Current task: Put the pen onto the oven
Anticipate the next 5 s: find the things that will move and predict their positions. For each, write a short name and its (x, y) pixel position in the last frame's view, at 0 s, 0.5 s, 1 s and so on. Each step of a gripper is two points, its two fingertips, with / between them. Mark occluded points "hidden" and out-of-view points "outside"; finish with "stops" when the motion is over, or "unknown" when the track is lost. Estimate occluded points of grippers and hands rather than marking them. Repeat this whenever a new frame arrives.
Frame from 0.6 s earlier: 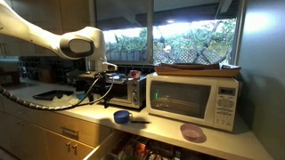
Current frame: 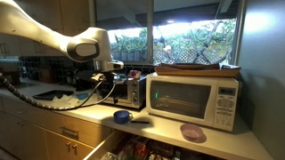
black pen: (140, 122) (140, 122) (140, 122) (140, 122) (140, 122) (140, 122) (140, 122) (140, 122) (135, 114) (126, 100) (117, 87)
gripper: (116, 103)/(104, 99) (138, 104)/(130, 98) (139, 106)/(134, 99) (139, 118)/(138, 111) (139, 118)/(139, 111) (137, 124)/(137, 116) (139, 124)/(139, 119) (140, 124)/(140, 121) (142, 124)/(142, 122) (132, 109)/(131, 108) (117, 89)/(116, 88)

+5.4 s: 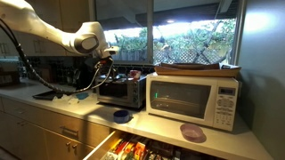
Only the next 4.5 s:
black pen: (112, 80) (104, 61) (106, 59) (112, 62) (117, 66) (117, 70) (116, 73) stops
gripper: (116, 81)/(115, 81) (105, 63)/(104, 63) (107, 60)/(105, 60) (112, 65)/(110, 65) (118, 67)/(116, 67) (118, 72)/(117, 72) (117, 75)/(116, 75) (117, 74)/(116, 73) (118, 74)/(117, 74) (120, 70)/(114, 69)

